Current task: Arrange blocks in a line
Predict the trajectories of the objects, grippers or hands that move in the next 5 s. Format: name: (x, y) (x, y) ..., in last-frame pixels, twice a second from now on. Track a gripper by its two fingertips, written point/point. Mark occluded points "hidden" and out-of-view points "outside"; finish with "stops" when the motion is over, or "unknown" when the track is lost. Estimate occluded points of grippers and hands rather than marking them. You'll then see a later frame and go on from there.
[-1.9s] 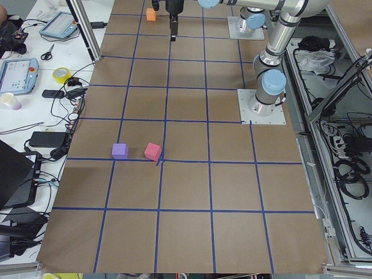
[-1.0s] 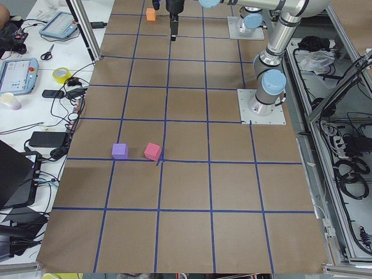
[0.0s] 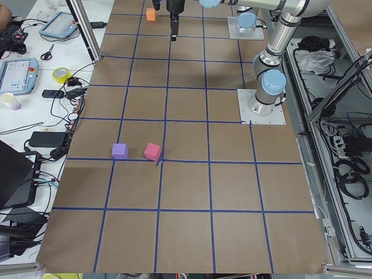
orange block: (151, 15) (151, 15) (151, 14) (150, 12) (152, 21) (156, 33) (157, 43) (157, 53) (158, 62) (157, 65) (157, 65)
robot's left gripper: (174, 41)/(173, 30) (174, 41)/(173, 30) (174, 41)/(173, 30) (174, 41)/(173, 30) (173, 41)/(172, 30) (171, 43)/(171, 32) (171, 45)/(170, 33) (172, 47)/(171, 35) (172, 48)/(171, 36) (172, 48)/(171, 36) (170, 51)/(169, 40)
robot's right gripper: (154, 5)/outside (153, 17)/(153, 10) (153, 21)/(153, 15) (152, 19)/(152, 15) (151, 18)/(151, 13) (157, 37)/(157, 32) (161, 58)/(162, 53) (160, 65)/(160, 59) (161, 68)/(161, 63) (159, 70)/(160, 62) (156, 52)/(157, 44)

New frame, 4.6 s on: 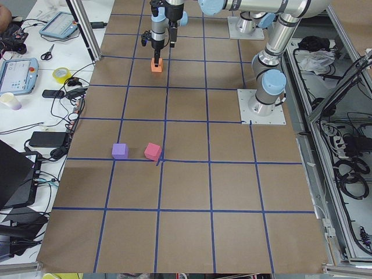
orange block: (157, 65) (157, 65) (157, 65) (157, 65) (157, 65) (157, 65) (157, 65) (154, 63) (147, 90) (140, 118) (134, 141)
robot's left gripper: (172, 48)/(171, 36) (168, 55)/(167, 44) (155, 63)/(156, 52) (152, 64)/(151, 54) (152, 66)/(152, 57) (155, 70)/(155, 61) (156, 72)/(157, 64) (154, 69)/(154, 64) (142, 92)/(141, 85) (137, 132)/(137, 124) (133, 150)/(133, 142)
robot's right gripper: (158, 68)/(159, 59) (156, 45)/(158, 37) (168, 9)/(169, 1) outside outside stops

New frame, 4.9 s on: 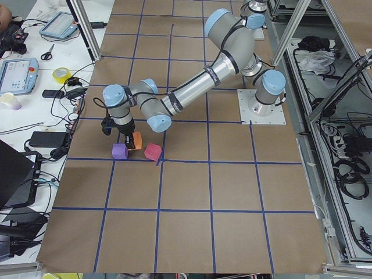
orange block: (134, 141) (134, 144) (133, 146) (133, 149) stops
robot's left gripper: (133, 148)/(133, 140) (132, 154)/(132, 145) (131, 155)/(131, 146) (132, 156)/(132, 148) (133, 157)/(133, 148) (132, 157)/(132, 149) (132, 157)/(133, 149) (132, 160)/(134, 145) (139, 147)/(140, 132) (150, 103)/(150, 89) (154, 58)/(152, 47)

